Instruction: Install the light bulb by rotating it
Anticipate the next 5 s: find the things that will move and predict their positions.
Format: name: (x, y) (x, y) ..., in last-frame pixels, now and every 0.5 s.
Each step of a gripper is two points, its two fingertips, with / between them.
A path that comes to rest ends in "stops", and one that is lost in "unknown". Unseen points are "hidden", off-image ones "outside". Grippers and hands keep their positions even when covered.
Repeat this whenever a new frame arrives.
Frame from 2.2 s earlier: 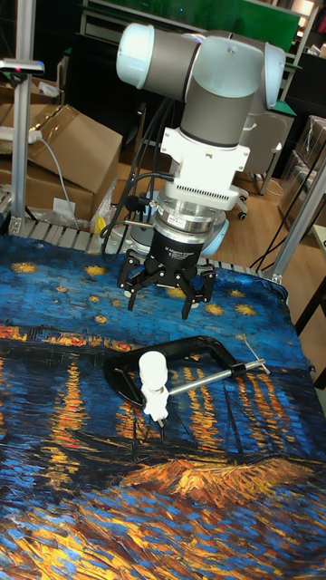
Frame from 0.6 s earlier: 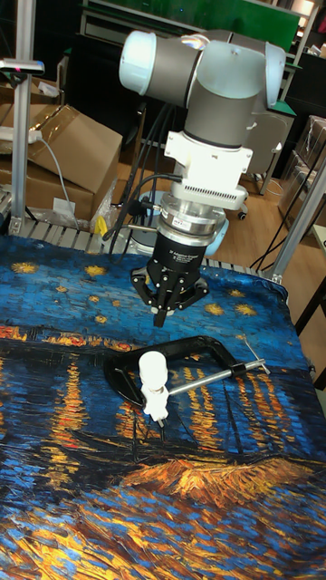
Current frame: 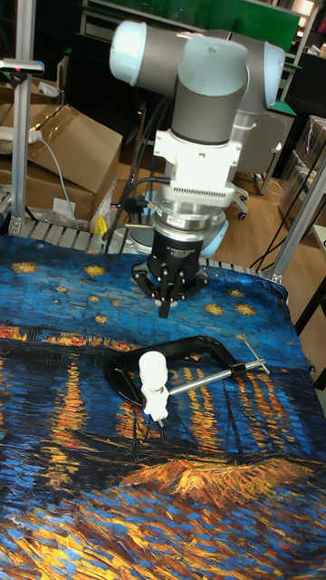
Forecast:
black two-finger gripper: (161, 317)/(166, 318) (157, 306)/(162, 306) (153, 302)/(159, 302) (151, 305)/(163, 306) (149, 309)/(166, 310) (151, 316)/(170, 316) (155, 325)/(182, 324) (159, 336)/(192, 333) (155, 342)/(190, 338) (149, 346)/(185, 340) (141, 350)/(177, 342)

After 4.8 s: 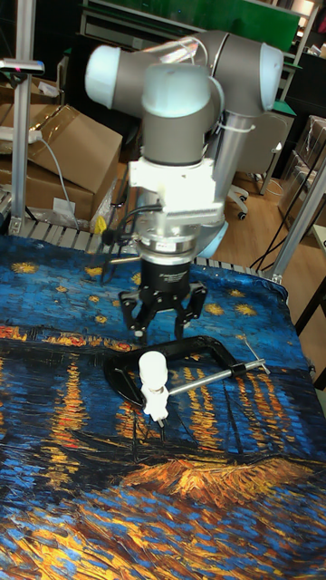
black two-finger gripper: (143, 347)/(179, 340) (139, 354)/(175, 345) (137, 363)/(174, 352) (138, 370)/(175, 358) (135, 372)/(171, 359) (136, 376)/(170, 360) (137, 377)/(168, 362) (137, 377)/(166, 363) (138, 377)/(165, 364) (139, 375)/(166, 366) (139, 373)/(169, 367)

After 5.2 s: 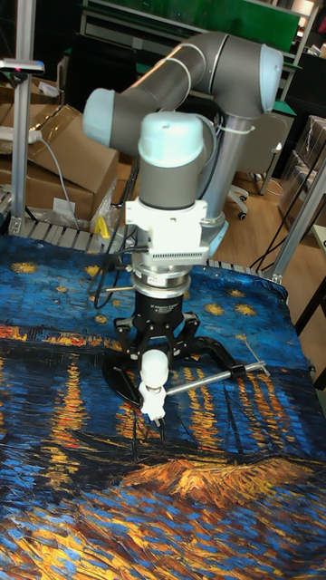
white light bulb: (154, 370) (149, 364) (144, 357) (140, 351) (141, 351) (142, 352) (144, 354) (143, 354) (142, 355) (142, 356) (141, 358)
white bulb socket: (153, 402) (147, 398) (142, 393) (136, 388) stops
black C-clamp: (180, 370) (183, 371) (185, 373) (188, 374) stops
black two-finger gripper: (140, 372)/(170, 367) (135, 364)/(165, 363) (130, 356)/(160, 359) (125, 349)/(156, 355) (126, 348)/(157, 354) (128, 348)/(158, 355) (130, 350)/(160, 357) (129, 350)/(159, 357) (128, 351)/(158, 358) (128, 351)/(158, 358) (127, 354)/(157, 361)

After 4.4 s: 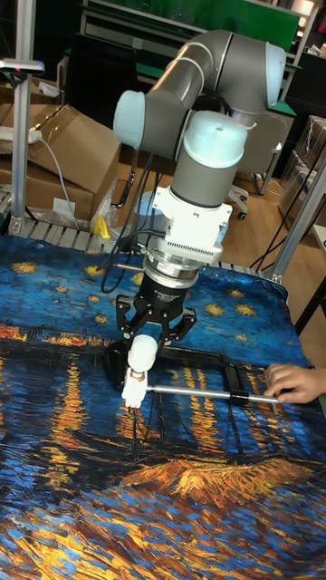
white light bulb: (142, 355) (141, 358) (141, 360) (141, 361) stops
black two-finger gripper: (128, 351)/(158, 358) (127, 354)/(157, 361) (126, 357)/(157, 363) (126, 358)/(157, 364) (127, 358)/(157, 365) (127, 358)/(157, 365) (126, 360)/(157, 368) stops

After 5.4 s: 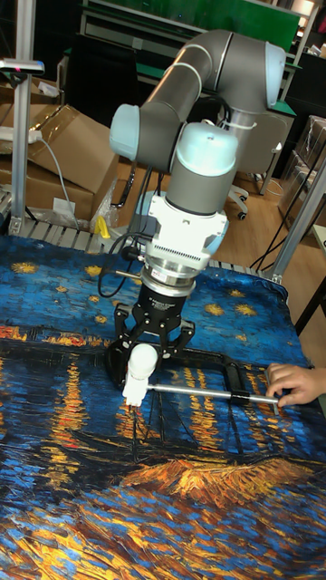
white light bulb: (142, 362) (142, 362) (143, 361) (143, 360) (143, 360) (143, 359) (143, 357) stops
black two-finger gripper: (127, 359)/(157, 370) (128, 359)/(157, 369) (128, 358)/(158, 368) (128, 357)/(158, 366) (128, 357)/(158, 366) (128, 357)/(158, 365) (129, 355)/(159, 362) (130, 354)/(159, 359) (129, 355)/(159, 358) (128, 356)/(159, 357) (128, 355)/(160, 354)

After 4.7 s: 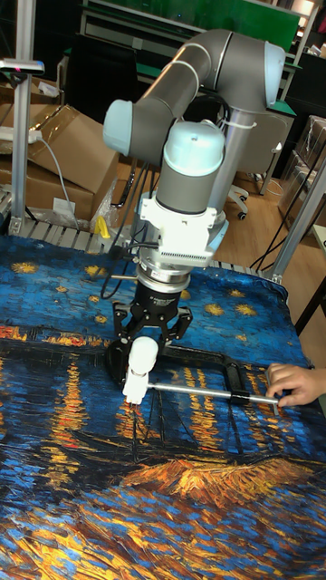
black two-finger gripper: (127, 356)/(159, 357) (128, 355)/(160, 352) (128, 353)/(161, 347) (129, 352)/(162, 342) (130, 352)/(158, 339) (132, 353)/(153, 335) (134, 353)/(149, 331) (136, 356)/(149, 335) (137, 360)/(148, 340) (137, 362)/(148, 342) (136, 364)/(147, 344)

